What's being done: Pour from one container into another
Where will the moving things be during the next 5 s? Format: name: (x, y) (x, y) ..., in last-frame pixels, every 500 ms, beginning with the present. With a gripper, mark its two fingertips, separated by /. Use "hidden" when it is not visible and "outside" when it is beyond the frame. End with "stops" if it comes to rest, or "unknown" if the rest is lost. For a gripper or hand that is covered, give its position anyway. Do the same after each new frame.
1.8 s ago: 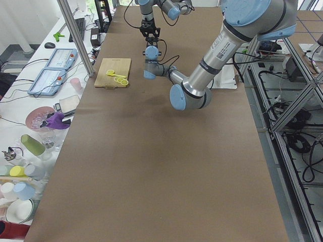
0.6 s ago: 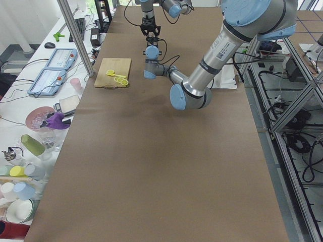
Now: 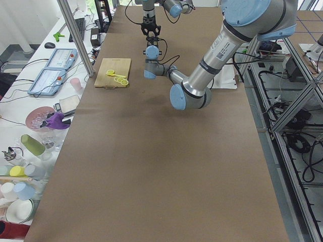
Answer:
small clear glass cup: (151, 35) (151, 33) (153, 28) (155, 22) (156, 22) (158, 21) (159, 22) (159, 24) (158, 26) (158, 29) (159, 33)
steel jigger: hidden hidden hidden hidden hidden hidden (139, 55) (137, 59) (134, 63) (133, 71) (134, 81)
robot's left gripper: (152, 53)/(154, 54) (152, 53)/(154, 53) (150, 56)/(153, 56) (147, 59)/(150, 59) (140, 60)/(143, 60) (136, 58)/(139, 58) (139, 56)/(142, 55) (139, 57)/(142, 56) (133, 61)/(136, 60) (131, 72)/(133, 71) (133, 85)/(134, 83)
robot's right gripper: (155, 41)/(149, 41) (155, 39)/(149, 38) (155, 33)/(149, 33) (157, 27)/(151, 26) (160, 24)/(155, 23) (161, 25)/(156, 24) (161, 25)/(156, 24) (160, 26)/(156, 24) (158, 28)/(154, 26) (159, 33)/(155, 32) (160, 36)/(155, 34)

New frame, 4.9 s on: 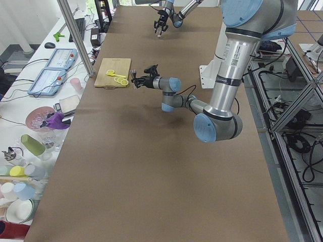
steel jigger: (134, 79) (136, 84) (139, 90) (141, 95) (146, 104) (151, 113) (154, 120) (156, 122) (157, 125) stops
robot's left gripper: (132, 81)/(134, 80) (133, 92)/(135, 90) (134, 94)/(135, 92) (139, 98)/(141, 96) (147, 108)/(147, 106) (150, 117)/(151, 115) (152, 123)/(152, 121) (153, 125)/(154, 123) (155, 127)/(155, 121) (156, 128)/(157, 118) (157, 126)/(158, 115)
robot's right gripper: (160, 35)/(155, 34) (160, 36)/(156, 35) (160, 37)/(156, 36) (161, 38)/(156, 37) (161, 39)/(156, 37) (161, 39)/(156, 38) (161, 39)/(157, 38) (163, 39)/(156, 37) (164, 38)/(156, 36) (166, 35)/(158, 33) (171, 26)/(163, 24)

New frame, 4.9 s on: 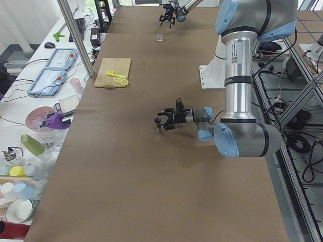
robot's left gripper: (157, 126)/(158, 115) (157, 127)/(158, 116) (158, 120)/(160, 109) (157, 106)/(160, 97) (146, 85)/(152, 77) (136, 76)/(143, 70) (132, 80)/(139, 74) (119, 91)/(128, 84) (109, 102)/(120, 93) (130, 134)/(137, 118) (142, 154)/(147, 137)
robot's right gripper: (169, 29)/(161, 27) (174, 20)/(167, 18) (177, 17)/(171, 15) (173, 16)/(170, 13) (171, 14)/(169, 11) (172, 10)/(171, 6) (177, 2)/outside (177, 2)/outside (173, 4)/outside (170, 4)/outside (170, 4)/outside

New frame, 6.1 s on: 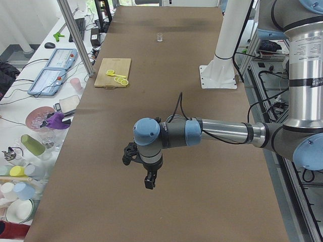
robot's left gripper: (153, 186)/(159, 167) (154, 182)/(157, 162) (153, 180)/(156, 161) (152, 179)/(155, 160) stops

